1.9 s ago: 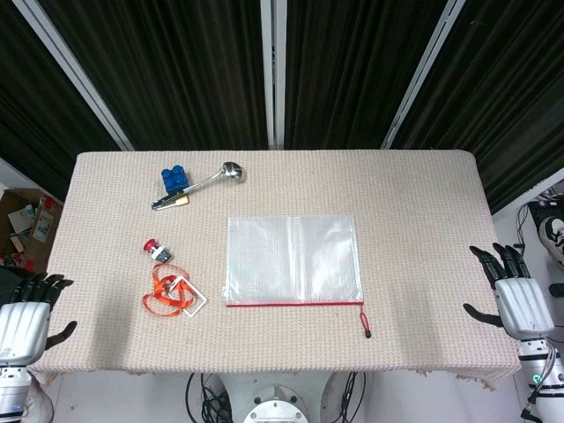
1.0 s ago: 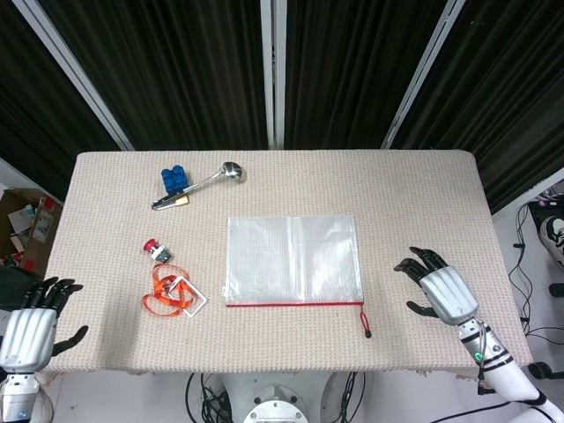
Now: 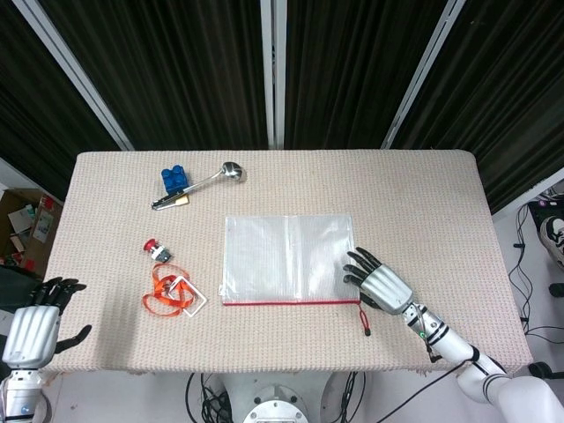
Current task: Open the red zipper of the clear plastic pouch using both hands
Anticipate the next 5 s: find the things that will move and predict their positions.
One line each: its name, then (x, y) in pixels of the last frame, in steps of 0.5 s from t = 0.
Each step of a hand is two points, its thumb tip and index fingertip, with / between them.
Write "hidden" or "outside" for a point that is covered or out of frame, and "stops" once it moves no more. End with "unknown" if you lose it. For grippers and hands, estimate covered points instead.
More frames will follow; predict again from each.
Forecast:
clear plastic pouch with red zipper: (290, 260) (304, 262) (381, 252) (363, 239) (321, 251) (297, 260) (294, 259) (293, 249) (293, 240) stops
right robot hand: (360, 296)/(345, 280) (369, 278)/(363, 271) (429, 245)/(422, 236) (338, 259)/(326, 249) (269, 271)/(253, 258) (257, 286)/(232, 262) (290, 303)/(256, 264) (310, 293)/(283, 247) (295, 289)/(270, 254) (263, 301)/(242, 277) (246, 304)/(233, 288)

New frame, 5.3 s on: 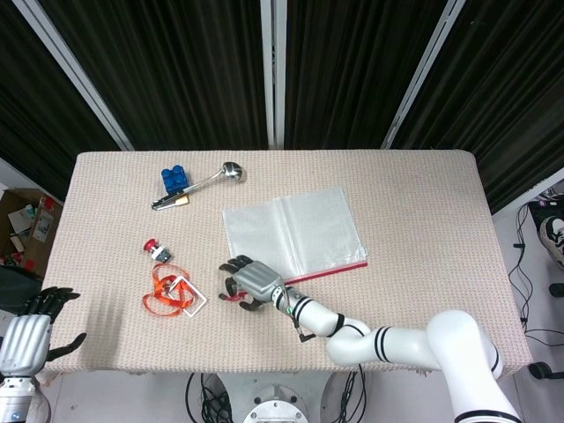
clear plastic pouch with red zipper: (293, 240) (293, 240) (293, 240) (286, 241) (283, 241) (281, 243) (280, 243) (277, 244) (271, 247) (268, 247) (266, 246)
left robot hand: (85, 334)/(79, 295) (82, 335)/(76, 296) (92, 330)/(86, 291) (160, 301)/(166, 259) (207, 289)/(211, 260) (220, 283)/(216, 273) (221, 281)/(217, 273) (220, 280)/(218, 273) (217, 278)/(216, 272) (214, 275)/(213, 270) (211, 272)/(210, 267)
right robot hand: (241, 304)/(232, 294) (235, 302)/(230, 297) (229, 300)/(225, 296) (227, 289)/(222, 286) (222, 279)/(218, 276) (219, 278)/(215, 274) (219, 277)/(215, 273) (228, 279)/(224, 274) (242, 281)/(238, 277) (248, 282)/(244, 278) (252, 282)/(247, 277)

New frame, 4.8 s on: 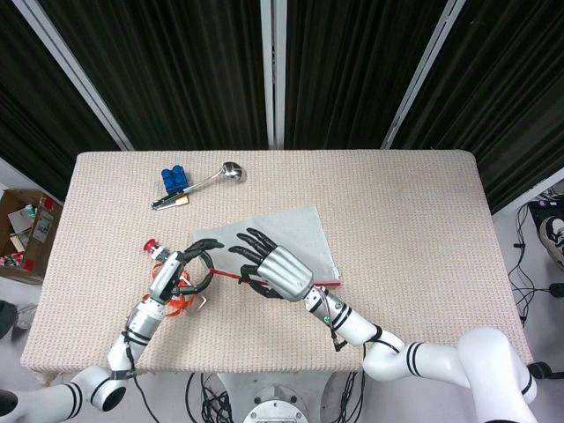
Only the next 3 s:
clear plastic pouch with red zipper: (267, 247) (265, 246) (264, 244) (267, 244) (272, 245) (279, 247) (285, 249)
left robot hand: (212, 273)/(211, 268) (210, 270)/(209, 265) (203, 263)/(202, 258) (196, 260)/(195, 255) (198, 260)/(198, 256) (186, 268)/(188, 247) (165, 275)/(168, 233)
right robot hand: (249, 282)/(245, 278) (255, 281)/(251, 277) (287, 282)/(284, 278) (344, 287)/(342, 281) (370, 289)/(368, 284) (387, 286)/(381, 263) (405, 281)/(393, 232)

